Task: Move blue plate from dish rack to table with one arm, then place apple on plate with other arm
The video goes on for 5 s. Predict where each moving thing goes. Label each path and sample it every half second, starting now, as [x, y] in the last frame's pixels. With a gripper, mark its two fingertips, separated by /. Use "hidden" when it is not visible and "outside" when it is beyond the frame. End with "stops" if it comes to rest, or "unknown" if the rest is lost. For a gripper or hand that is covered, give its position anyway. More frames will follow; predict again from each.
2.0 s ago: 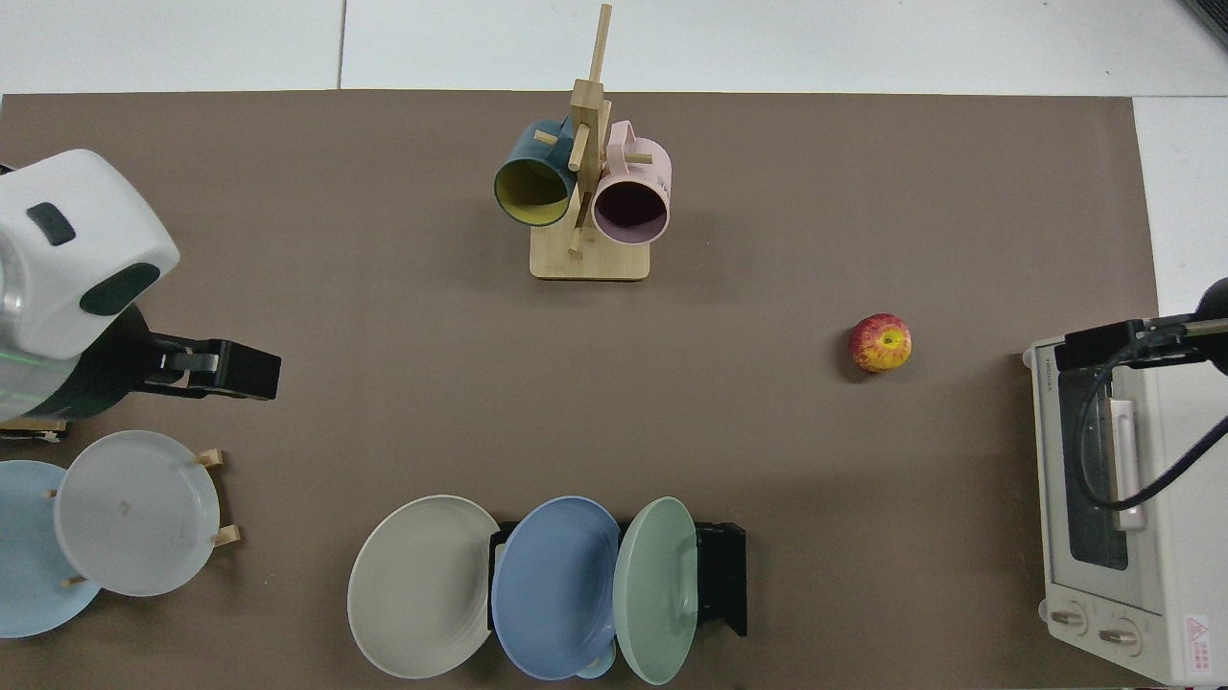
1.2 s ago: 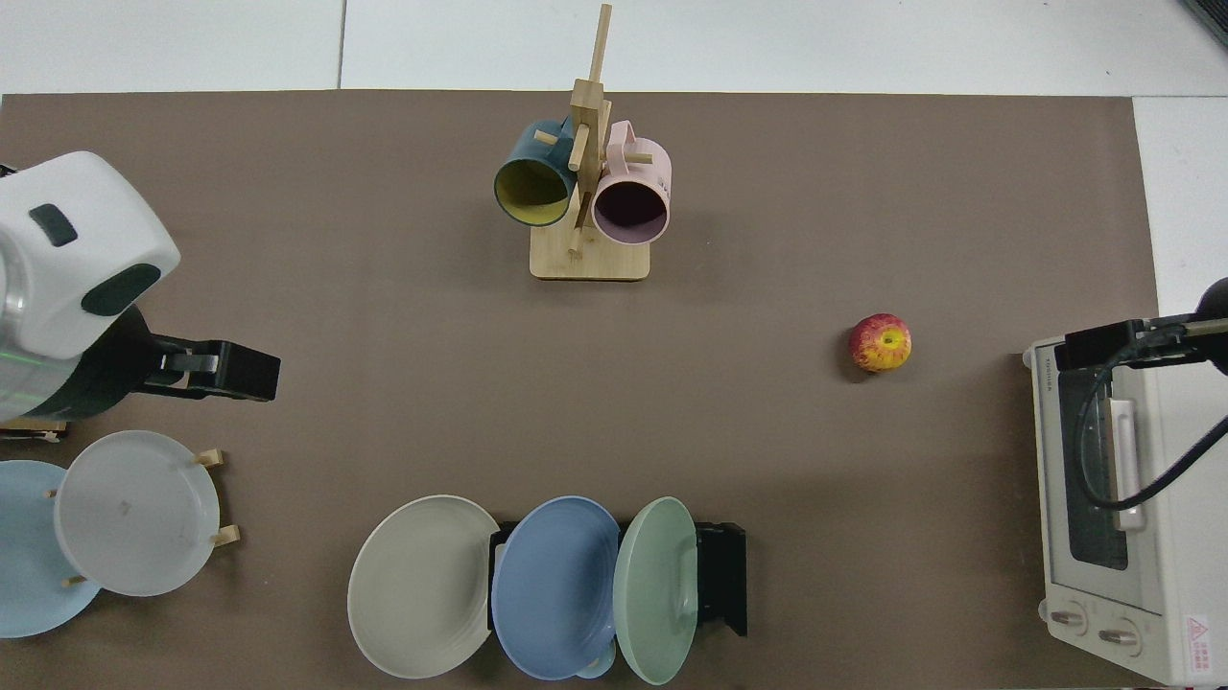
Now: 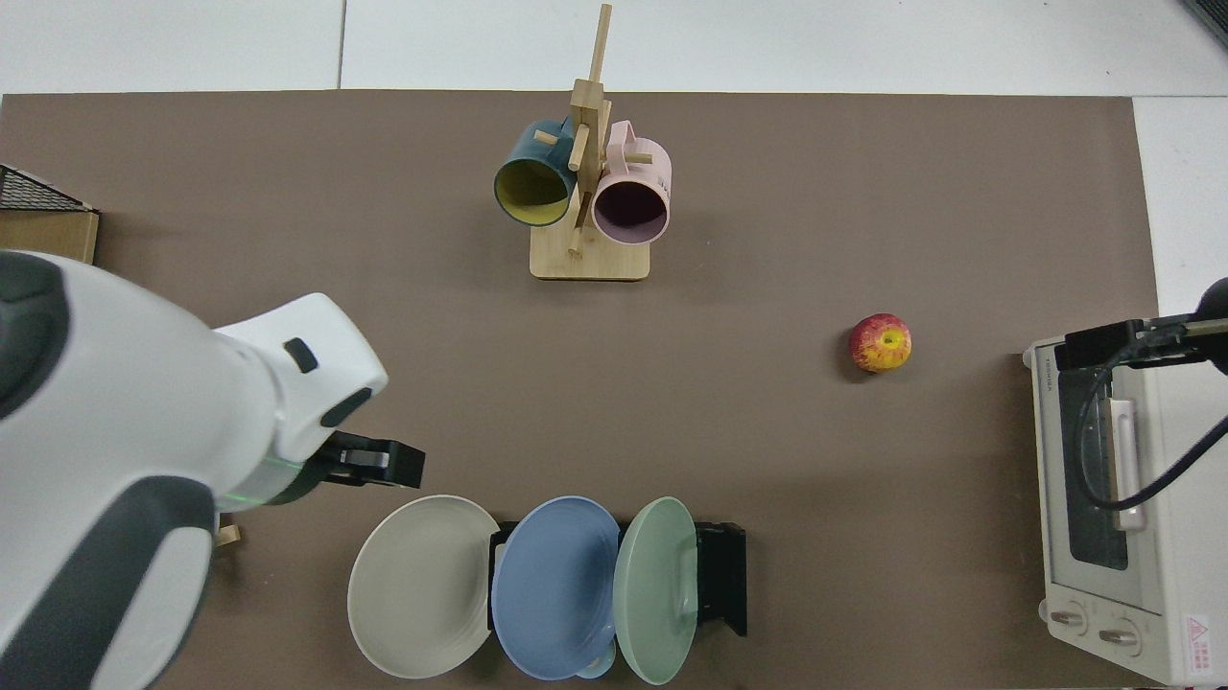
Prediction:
blue plate: [556, 586] [556, 586] [556, 586] [556, 586] [562, 588] [547, 575] [490, 464] [492, 406] [516, 387] [555, 409] [572, 416]
robot's left gripper: [406, 473]/[302, 461] [549, 549]/[466, 534] [558, 553]/[481, 542] [540, 551]/[498, 545] [523, 551]/[513, 550] [500, 546]/[489, 545] [429, 447]/[418, 447] [437, 381]/[428, 383] [475, 372]/[467, 373] [514, 393]/[499, 394] [528, 395]/[461, 399]
robot's right gripper: [1160, 354]/[1063, 359] [1160, 354]/[1063, 359] [1160, 354]/[1063, 359] [1160, 354]/[1063, 359] [1160, 354]/[1063, 359] [1160, 354]/[1063, 359] [1160, 354]/[1063, 359] [1160, 354]/[1063, 359] [1163, 354]/[1066, 359] [1169, 333]/[1071, 338] [1057, 323]/[973, 327]

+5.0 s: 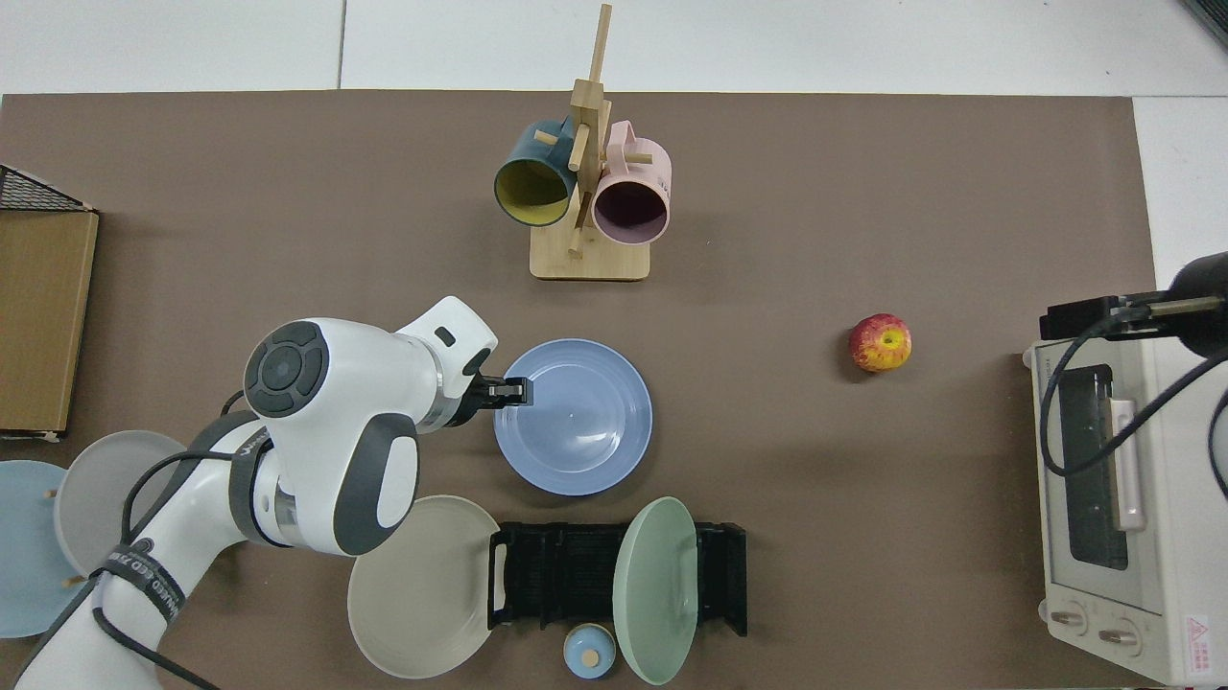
red and yellow apple: [881, 343] [881, 343] [881, 343] [881, 343] [881, 343] [883, 339] [850, 321] [773, 343] hidden hidden hidden
robot's left gripper: [528, 395]/[462, 399] [367, 381]/[274, 374] [257, 348]/[140, 337] [252, 352]/[136, 341] [258, 355]/[143, 344] [248, 353]/[131, 344] [227, 352]/[108, 344] [222, 353]/[101, 346] [220, 354]/[98, 347] stops
robot's right gripper: [1057, 323]/[973, 327] [950, 313]/[878, 319] [922, 318]/[855, 323] [910, 334]/[846, 339] [907, 338]/[844, 343] [897, 336]/[850, 340] [878, 313]/[826, 318] [736, 365]/[679, 371] [609, 408]/[555, 420] [584, 415]/[534, 428] [591, 412]/[542, 424]

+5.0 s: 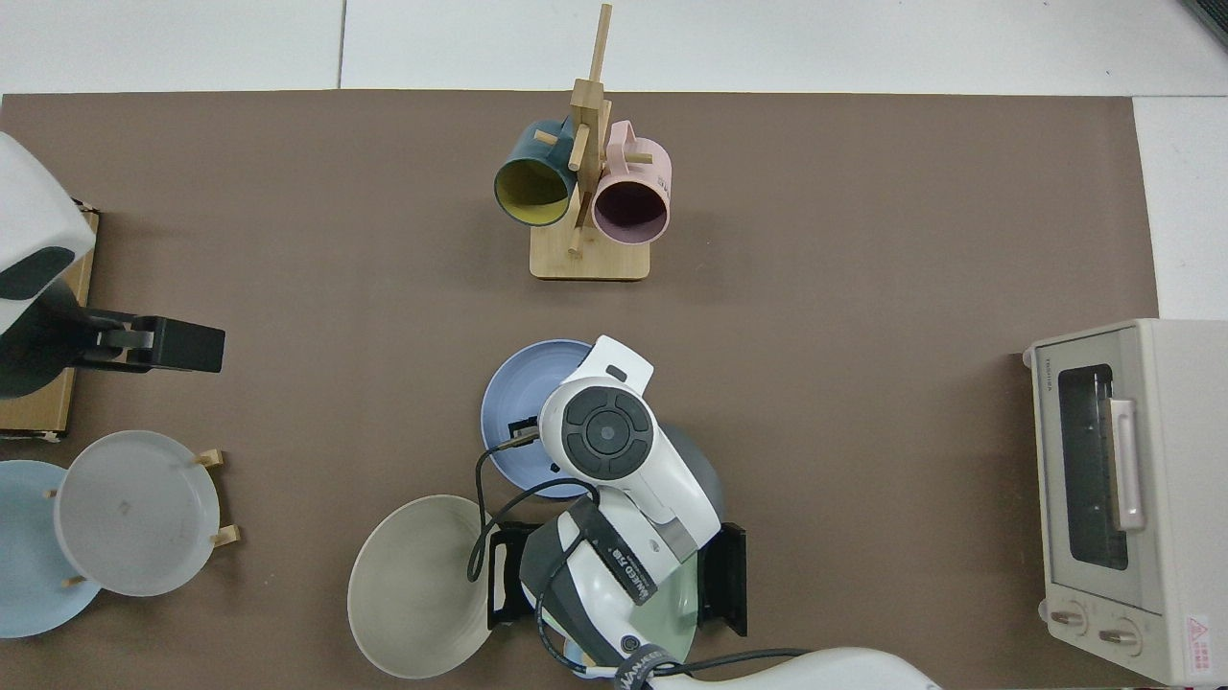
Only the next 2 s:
robot's right gripper: [591, 412]/[542, 424] [598, 403]/[531, 419] [744, 323]/[667, 327] [973, 321]/[888, 329] [1085, 336]/[995, 346]

